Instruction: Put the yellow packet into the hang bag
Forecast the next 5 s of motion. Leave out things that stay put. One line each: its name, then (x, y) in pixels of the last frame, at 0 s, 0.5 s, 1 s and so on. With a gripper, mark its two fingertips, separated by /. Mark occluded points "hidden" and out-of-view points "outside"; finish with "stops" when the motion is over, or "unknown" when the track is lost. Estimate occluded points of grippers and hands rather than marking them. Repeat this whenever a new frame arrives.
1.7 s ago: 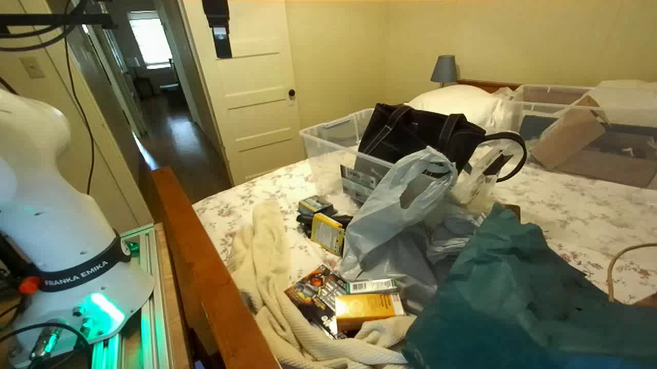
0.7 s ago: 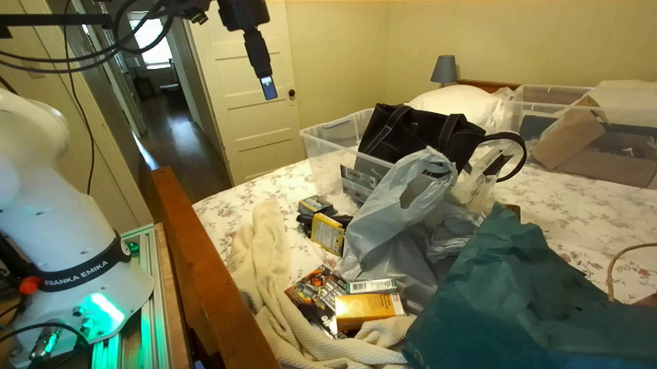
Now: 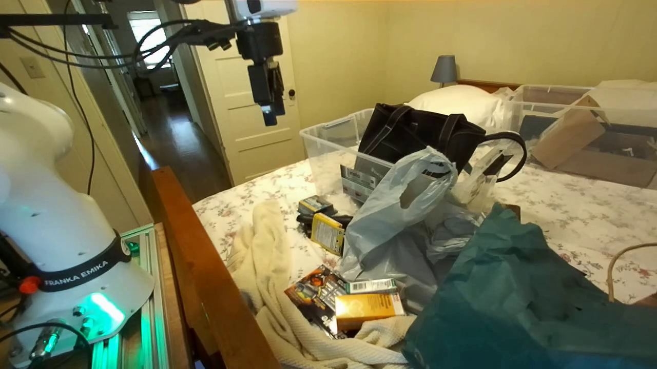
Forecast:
gripper: (273, 124)/(282, 115) (273, 147)/(291, 138) (273, 150)/(291, 140) (290, 175)/(301, 163) (294, 180)/(305, 168) (294, 197)/(307, 184) (306, 207)/(319, 190) (310, 217)/(323, 199) (312, 223)/(320, 211) (313, 225)/(326, 208) (316, 227)/(327, 212)

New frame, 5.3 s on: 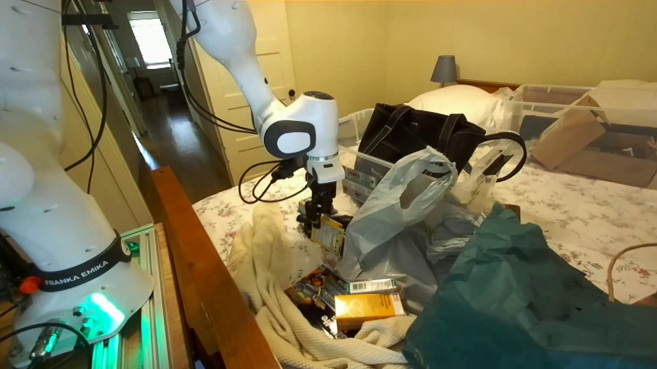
yellow packet: (327, 234) (327, 228) (327, 223) (328, 216) (331, 188) (334, 161) (343, 137) (370, 121) (389, 113) (389, 112) (393, 108)
gripper: (317, 227)/(327, 214) (316, 228)/(320, 223) (315, 226)/(318, 223) (318, 209)/(321, 206) (311, 187)/(314, 184) (315, 159)/(317, 156) (328, 131)/(330, 129) (360, 113)/(360, 110) (374, 112)/(374, 109) (375, 111)/(374, 108) (379, 106)/(379, 103)

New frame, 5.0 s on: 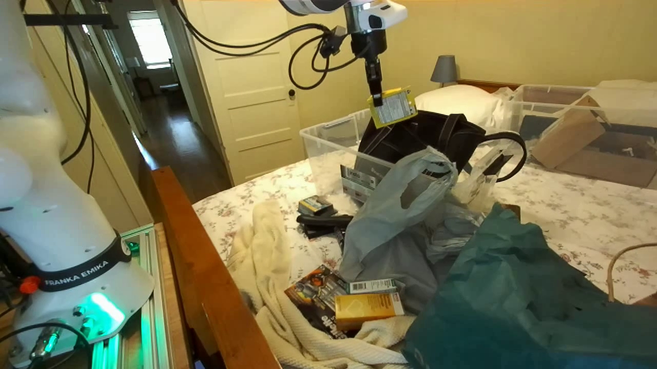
yellow packet: (393, 108) (399, 111) (404, 115) (409, 125) (412, 132) (405, 140) (399, 142) (396, 143) (394, 150) (397, 153) (397, 154)
gripper: (379, 106)/(379, 103) (382, 108)/(383, 105) (392, 111)/(393, 108) (397, 120)/(399, 117) (401, 128)/(403, 125) (395, 138)/(397, 136) (388, 139)/(391, 137) (386, 139)/(388, 136) (384, 149)/(388, 145) (397, 133)/(407, 121) (403, 119)/(413, 105)

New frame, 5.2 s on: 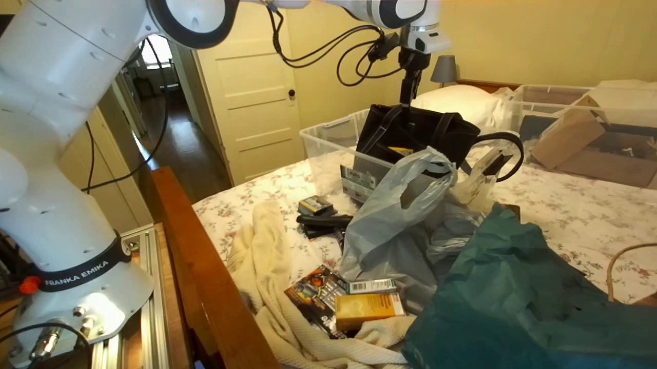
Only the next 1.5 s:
gripper: (406, 114)/(413, 100) (403, 109)/(400, 96) (393, 110)/(384, 98) (383, 114)/(373, 103)

